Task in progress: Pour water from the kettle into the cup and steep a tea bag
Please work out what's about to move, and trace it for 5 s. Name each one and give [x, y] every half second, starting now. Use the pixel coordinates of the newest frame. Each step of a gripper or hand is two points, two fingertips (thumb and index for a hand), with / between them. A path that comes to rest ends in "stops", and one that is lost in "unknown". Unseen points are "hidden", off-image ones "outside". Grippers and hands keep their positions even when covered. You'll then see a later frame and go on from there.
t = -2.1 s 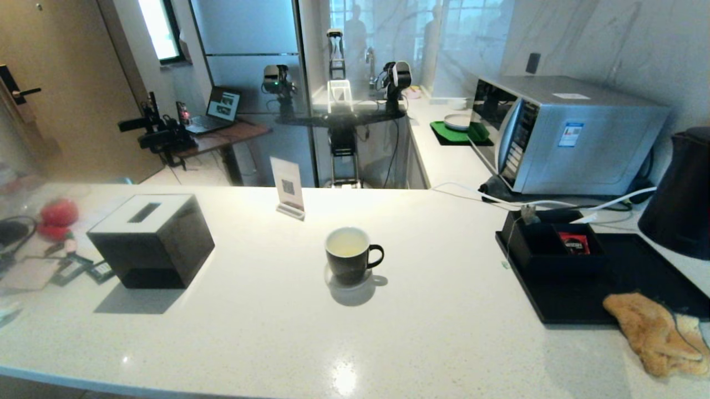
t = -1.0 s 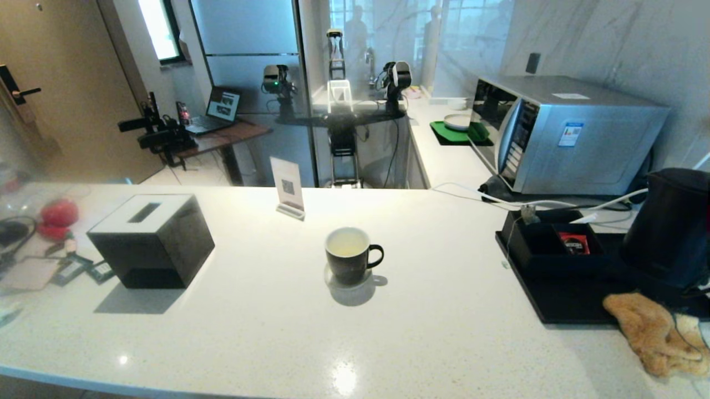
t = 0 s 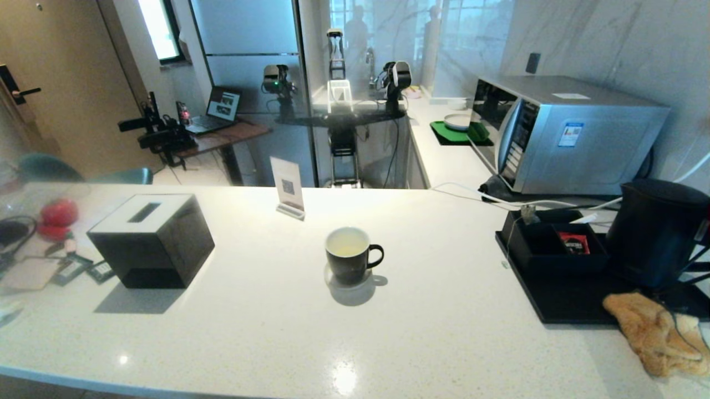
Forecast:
robot's right gripper: outside outside outside [701, 221]/outside [694, 224]/outside [695, 237]/outside [706, 255]/outside outside outside outside outside

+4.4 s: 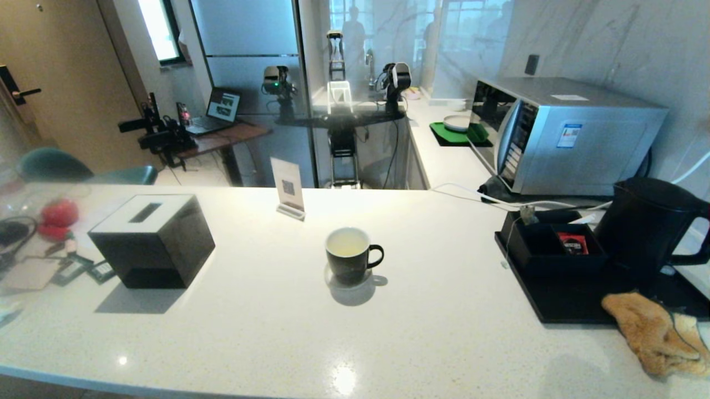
robot's right gripper: outside outside [702, 302]/[704, 302] [669, 257]/[671, 257] [637, 226]/[638, 225] [593, 205]/[595, 204] [567, 205]/[568, 205] [552, 199]/[553, 199] [532, 205]/[552, 202] [523, 207]/[559, 203] [519, 211]/[561, 206]

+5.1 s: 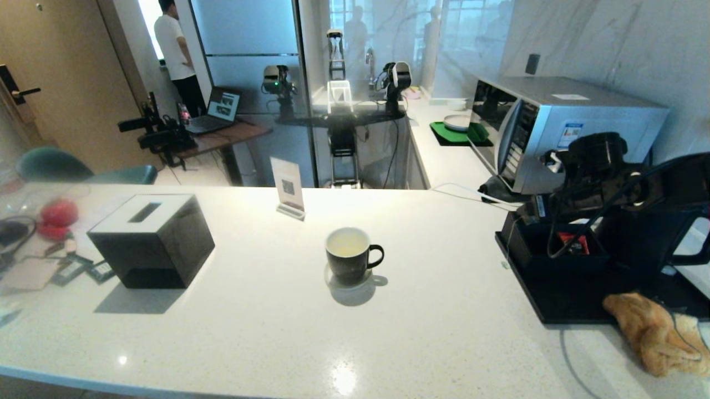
tea bag with green tag: [528, 215] [528, 215] [528, 215] [528, 215] [528, 215] [528, 213] [529, 210] [530, 204] [531, 196] [532, 188] [526, 173]
robot's right gripper: [519, 211]/[561, 206] [517, 213]/[561, 209] [515, 210]/[559, 207] [515, 211]/[559, 207] [525, 211]/[547, 209] [534, 209]/[536, 209] [533, 206]/[535, 206] [537, 202]/[539, 201] [541, 199]/[542, 198] [542, 187]/[544, 187] [529, 161]/[530, 161]

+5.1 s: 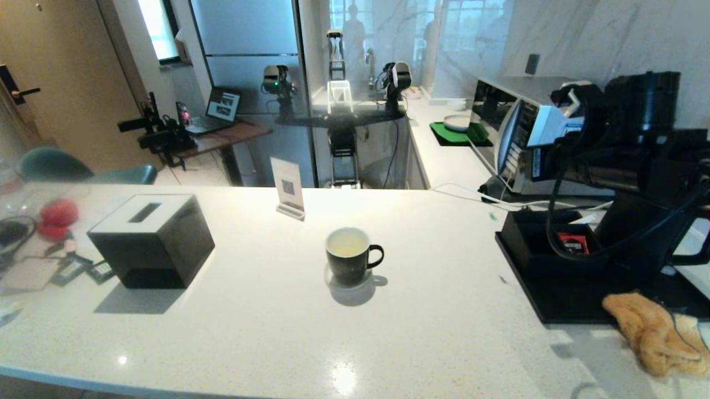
tea bag with green tag: [521, 166] [498, 155] [472, 147] [451, 140] [434, 136] [424, 138] [419, 139] [418, 140] [417, 130] [415, 120] [403, 109]
human hand on the right: outside outside outside outside [47, 171]/[58, 168] [30, 155]/[42, 152] [16, 149]/[29, 149] [35, 170]/[46, 169] [41, 181]/[52, 178] [47, 182]/[59, 180] [119, 175]/[123, 182]
robot's left gripper: outside outside outside outside outside outside outside outside outside [81, 314]/[83, 315] [193, 217]/[195, 217]
robot's right gripper: [524, 155]/[526, 155] [499, 143]/[501, 143] [471, 136]/[472, 135] [450, 123]/[452, 123] [431, 121]/[433, 121] [422, 122]/[424, 121] [417, 122]/[419, 122] [416, 125]/[418, 124] [417, 113]/[419, 113] [415, 105]/[417, 105] [404, 90]/[406, 90]

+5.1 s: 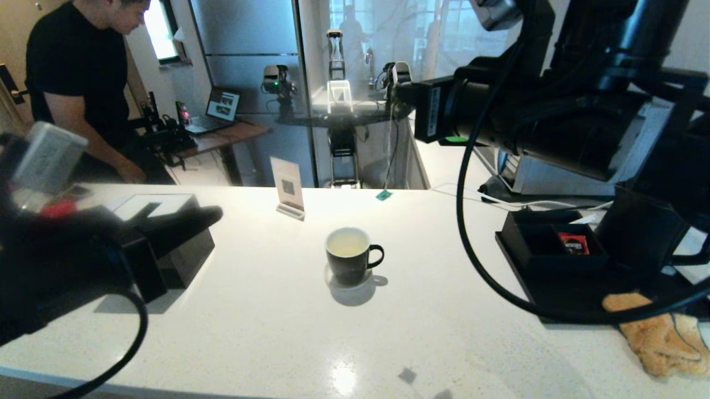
tea bag with green tag: [399, 106] [389, 115] [386, 122] [385, 125] [376, 127] [366, 129] [356, 131] [347, 133] [342, 136] [340, 139] [339, 141]
human hand on the right: [142, 173]/[143, 182] outside outside outside [135, 176]/[142, 182] [148, 154]/[156, 159] [163, 129]/[173, 133] [178, 113]/[188, 119] [183, 109]/[194, 115] stops
robot's left gripper: [222, 207]/[223, 208] [290, 203]/[291, 203] [310, 214]/[319, 218] [309, 196]/[342, 211] [323, 187]/[364, 205] [332, 185]/[375, 204] [336, 183]/[381, 202] stops
robot's right gripper: [400, 90]/[402, 89] [389, 99]/[391, 98] [386, 107]/[388, 106] [386, 109]/[388, 109] [378, 108]/[380, 108] [361, 111]/[363, 111] [353, 113]/[355, 112] [347, 113]/[349, 112] [343, 114]/[345, 114] [342, 117]/[344, 117] [340, 119]/[342, 118]

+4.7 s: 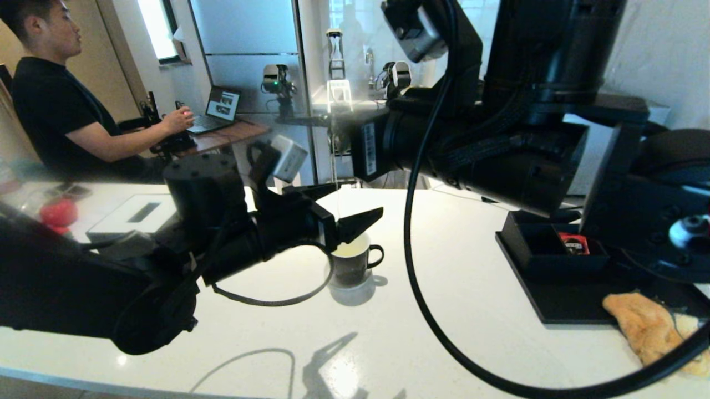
tea bag with green tag: [339, 140] [338, 142] [338, 142] [339, 143] [345, 167] [352, 207] [352, 229] [350, 248] [350, 261] [349, 270] [349, 273]
human hand on the right: [183, 110]/[194, 115] [179, 105]/[190, 110] [174, 92]/[183, 98] [182, 72]/[191, 74] [194, 69]/[202, 72] [206, 75]/[214, 78] [207, 75]/[215, 81] [205, 77]/[214, 83] [211, 79]/[222, 79] [222, 84]/[234, 82] [231, 87]/[245, 86]
human hand on the left: outside outside [136, 104]/[144, 99] [150, 91]/[160, 85] [159, 90]/[169, 85] [166, 88]/[178, 84] [168, 90]/[180, 86] [167, 92]/[179, 88] [170, 86]/[183, 85] [182, 85]/[195, 83] [191, 86]/[205, 85]
robot's left gripper: [340, 183]/[385, 204] [342, 187]/[379, 205] [358, 193]/[359, 194] [358, 192]/[359, 193] [356, 189]/[358, 190] [356, 189]/[358, 189] [361, 190]/[362, 191] [360, 193]/[362, 193] [360, 192]/[361, 193] [358, 192]/[360, 192] [354, 194]/[356, 195]
robot's right gripper: [341, 118]/[343, 118] [339, 119]/[341, 119] [339, 119]/[341, 118] [339, 118]/[341, 118] [345, 148]/[347, 147] [352, 187]/[354, 186] [349, 215]/[351, 214] [350, 231]/[352, 230] [352, 242]/[357, 239] [340, 254]/[376, 229] [378, 275]/[424, 242]

